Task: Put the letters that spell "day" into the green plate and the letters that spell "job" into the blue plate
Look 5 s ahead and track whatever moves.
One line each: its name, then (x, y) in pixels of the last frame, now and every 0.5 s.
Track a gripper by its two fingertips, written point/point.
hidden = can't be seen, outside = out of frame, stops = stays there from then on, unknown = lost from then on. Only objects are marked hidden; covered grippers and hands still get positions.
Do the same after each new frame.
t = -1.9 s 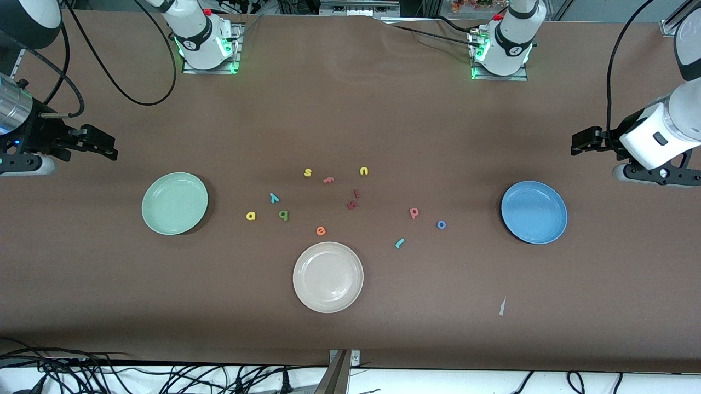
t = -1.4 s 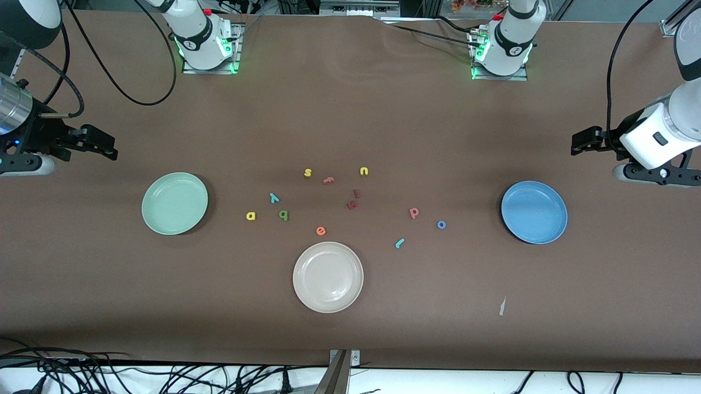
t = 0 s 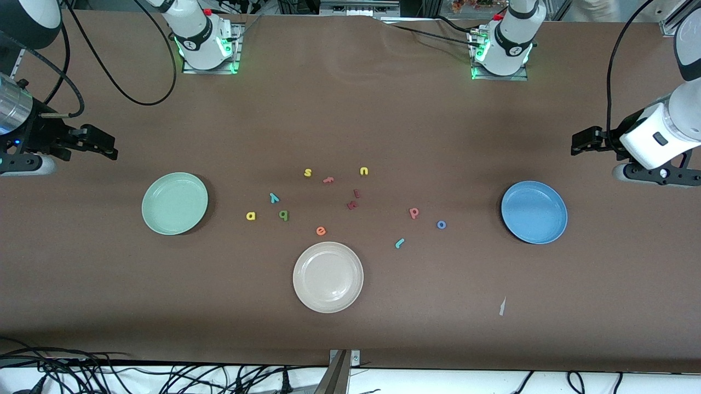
robot's left gripper: (573, 151)/(615, 155) (573, 151)/(615, 155) (573, 151)/(615, 155) (573, 151)/(615, 155) (573, 151)/(615, 155) (573, 151)/(615, 155) (573, 151)/(615, 156) (573, 151)/(615, 156) (573, 151)/(615, 156) (549, 167)/(589, 172) (481, 203)/(515, 206)
robot's right gripper: (72, 157)/(114, 156) (72, 156)/(114, 155) (73, 154)/(115, 153) (73, 154)/(115, 153) (73, 154)/(115, 153) (73, 154)/(115, 153) (73, 153)/(115, 152) (73, 153)/(116, 152) (79, 158)/(121, 156) (130, 173)/(168, 169) (182, 188)/(215, 180)

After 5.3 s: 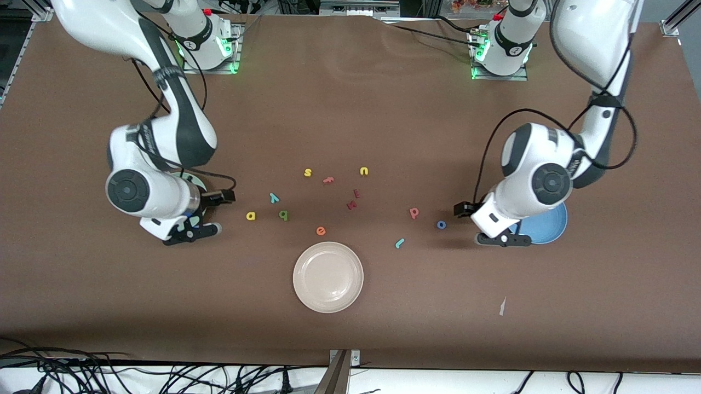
yellow letter a: (251, 216) hidden hidden (251, 216) (251, 216) hidden hidden hidden hidden hidden (169, 206)
blue letter o: (441, 224) hidden hidden hidden hidden hidden hidden hidden (525, 206) stops
robot's left gripper: (460, 214)/(491, 216) (428, 214)/(456, 214) (428, 216)/(453, 216) (428, 220)/(449, 220) (434, 222)/(445, 222) (436, 222)/(444, 222) (476, 220)/(485, 222) (516, 208)/(525, 209) (520, 202)/(542, 207) (451, 205)/(481, 207) (410, 213)/(437, 209)
robot's right gripper: (197, 208)/(228, 201) (223, 219)/(252, 217) (230, 216)/(258, 216) (242, 214)/(262, 215) (247, 216)/(256, 217) (241, 216)/(249, 217) (176, 207)/(185, 205) (163, 198)/(182, 196) (195, 191)/(225, 189) (240, 193)/(269, 190) (263, 205)/(290, 201)

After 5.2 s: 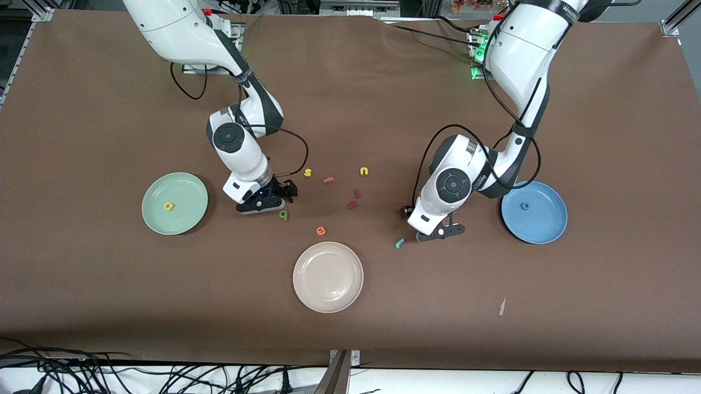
robot's left gripper: (408, 214)/(434, 209) (405, 214)/(422, 209) (404, 214)/(413, 212) (405, 215)/(413, 213) (461, 212)/(471, 212) (511, 206)/(520, 208) (517, 201)/(530, 205) (501, 205)/(531, 209) (445, 214)/(476, 217) (408, 219)/(436, 232) (409, 224)/(433, 243)
robot's right gripper: (264, 205)/(291, 201) (263, 202)/(284, 199) (265, 199)/(273, 198) (203, 197)/(212, 194) (158, 190)/(166, 187) (166, 186)/(178, 182) (174, 192)/(203, 182) (205, 192)/(237, 185) (235, 205)/(266, 204) (267, 215)/(290, 217) (274, 213)/(292, 215)

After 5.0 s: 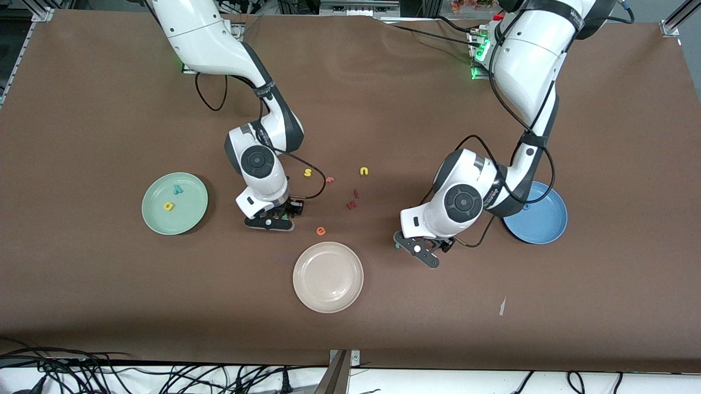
robot's left gripper: (408, 224)/(433, 243) (396, 223)/(419, 242) (391, 225)/(413, 244) (390, 228)/(410, 245) (391, 233)/(409, 249) (394, 238)/(405, 247) (399, 242)/(401, 245) (421, 241)/(424, 243) (481, 217)/(484, 218) (527, 203)/(530, 204) (540, 211)/(544, 211)
robot's right gripper: (274, 213)/(292, 215) (280, 215)/(288, 215) (256, 216)/(265, 217) (196, 208)/(205, 206) (176, 197)/(190, 195) (153, 181)/(186, 175) (127, 170)/(164, 162) (98, 180)/(141, 170) (60, 152)/(101, 144) (66, 135)/(109, 128) (63, 142)/(106, 136)

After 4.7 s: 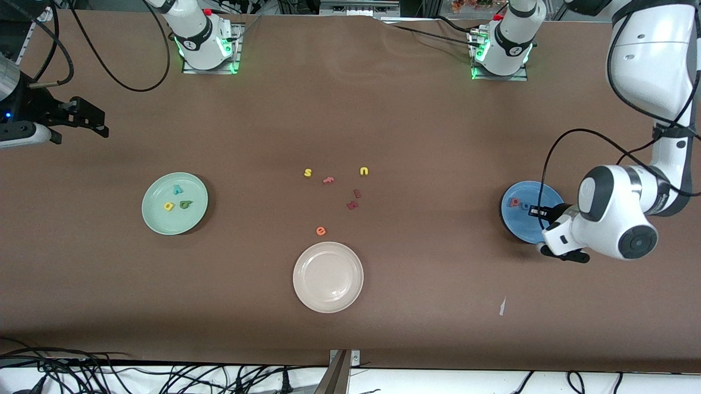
robot's left gripper: (534, 208)/(537, 209) (537, 206)/(540, 207) (541, 200)/(564, 206) (550, 195)/(583, 203) (569, 187)/(608, 193) (581, 153)/(625, 159) (580, 148)/(623, 154) (574, 147)/(615, 154) stops

